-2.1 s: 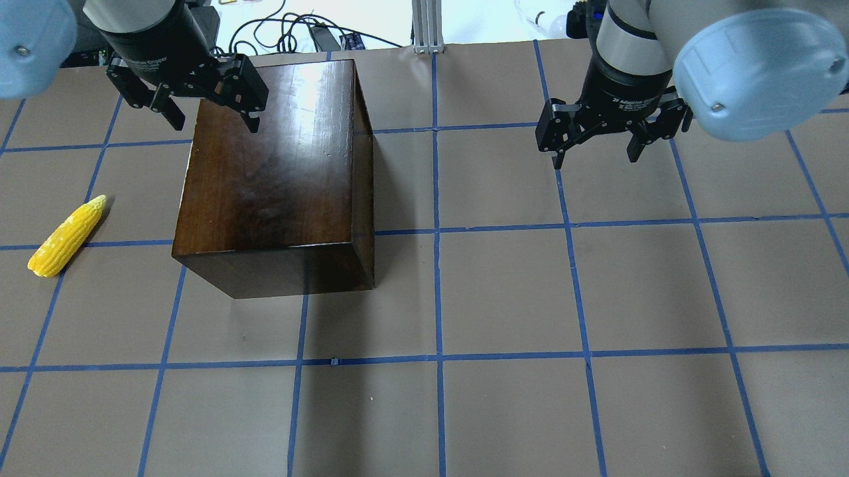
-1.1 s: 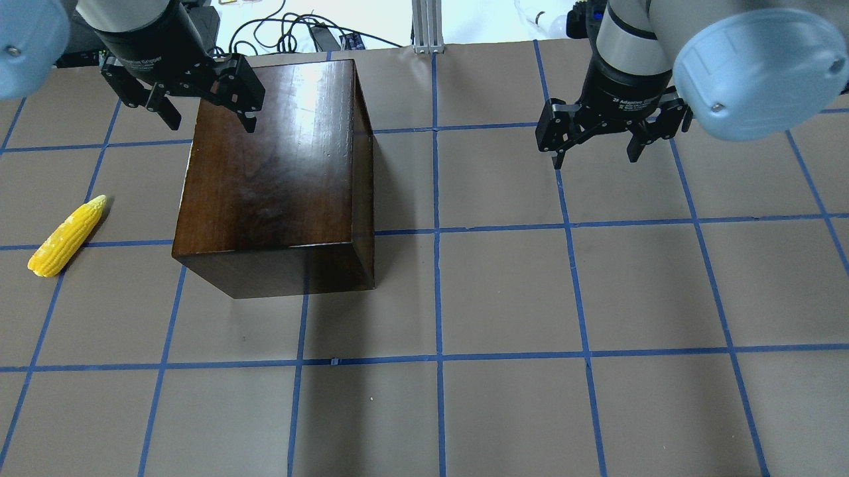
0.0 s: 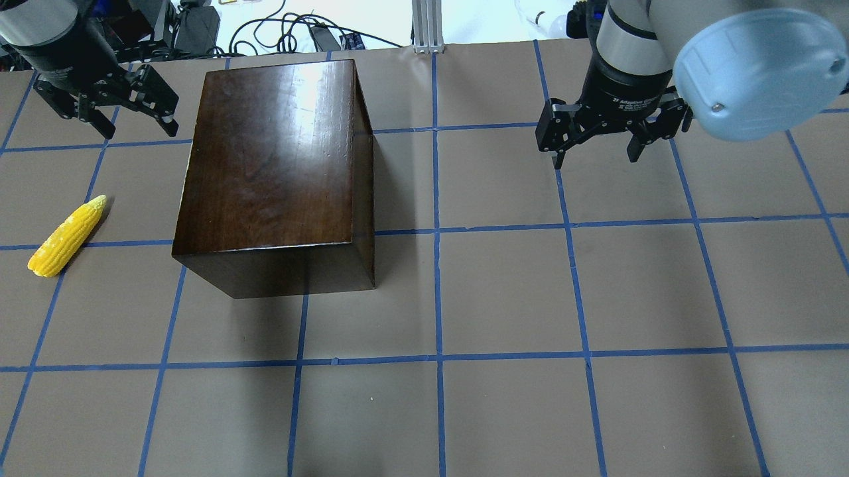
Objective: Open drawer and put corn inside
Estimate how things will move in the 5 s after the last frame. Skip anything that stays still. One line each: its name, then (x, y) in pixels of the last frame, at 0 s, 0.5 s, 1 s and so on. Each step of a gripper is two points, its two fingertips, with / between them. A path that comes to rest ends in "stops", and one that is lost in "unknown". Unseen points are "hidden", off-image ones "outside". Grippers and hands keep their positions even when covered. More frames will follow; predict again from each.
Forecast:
robot's left gripper: (116, 133)/(175, 131) (100, 147)/(151, 146) (104, 160)/(151, 161) (120, 166)/(163, 165) (127, 182)/(165, 177) (140, 189)/(178, 181) (144, 185)/(183, 177) (153, 187)/(190, 178) stops

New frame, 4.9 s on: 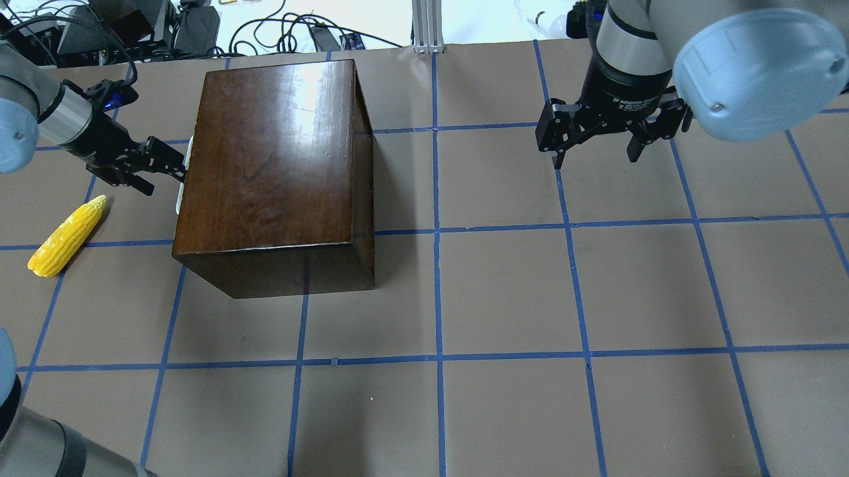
wooden drawer with white handle: (263, 176) (255, 176) (250, 177) (236, 179) (223, 180) (211, 182) (200, 183) (195, 183) stops
robot's left gripper: (153, 191)/(190, 182) (146, 189)/(183, 181) (139, 191)/(176, 183) (126, 193)/(163, 184) (112, 197)/(149, 186) (97, 202)/(135, 190) (86, 205)/(123, 193) (73, 204)/(112, 192) (51, 196)/(93, 187) (17, 207)/(57, 216) (24, 214)/(56, 231)

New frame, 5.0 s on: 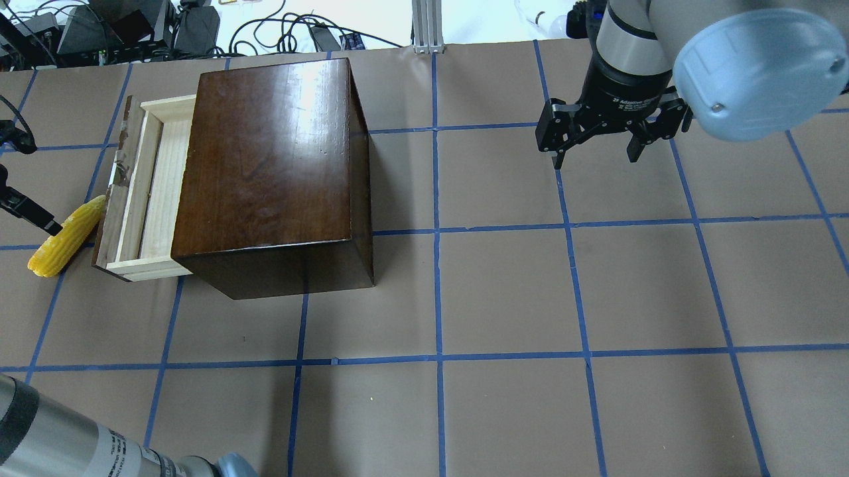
yellow corn cob: (66, 237) (66, 237) (67, 239) (61, 232) (46, 202) (30, 173) (28, 142) (91, 109) (139, 136) (150, 153) (153, 161)
robot's left gripper: (24, 214)/(56, 231) (37, 223)/(62, 244) (51, 236)/(73, 257) (53, 238)/(71, 255) (52, 237)/(60, 245) (26, 207)/(34, 214) (8, 150)/(20, 156) (84, 123)/(99, 126) (138, 155)/(153, 154) (148, 168)/(163, 166) (136, 172)/(167, 167)

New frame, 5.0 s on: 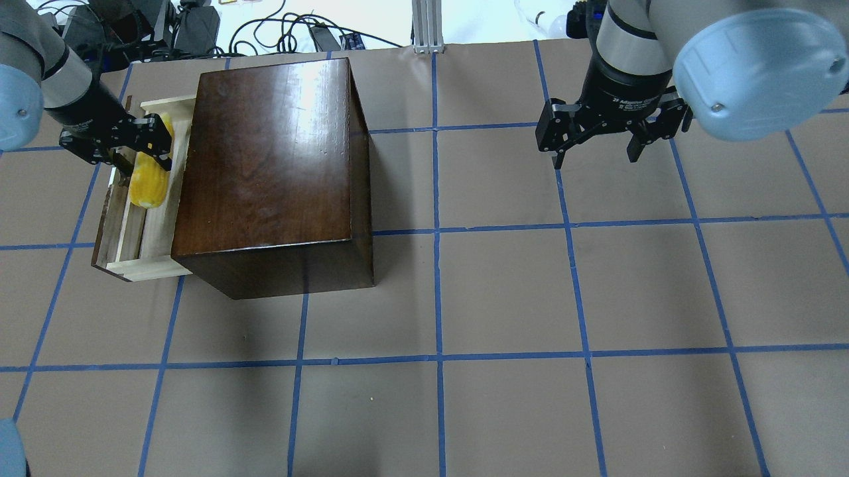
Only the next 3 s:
yellow corn cob: (153, 160) (165, 182) stops
robot's left gripper: (137, 172)/(167, 167) (108, 155)/(164, 149) (137, 127)/(200, 129) (196, 134)/(260, 139) stops

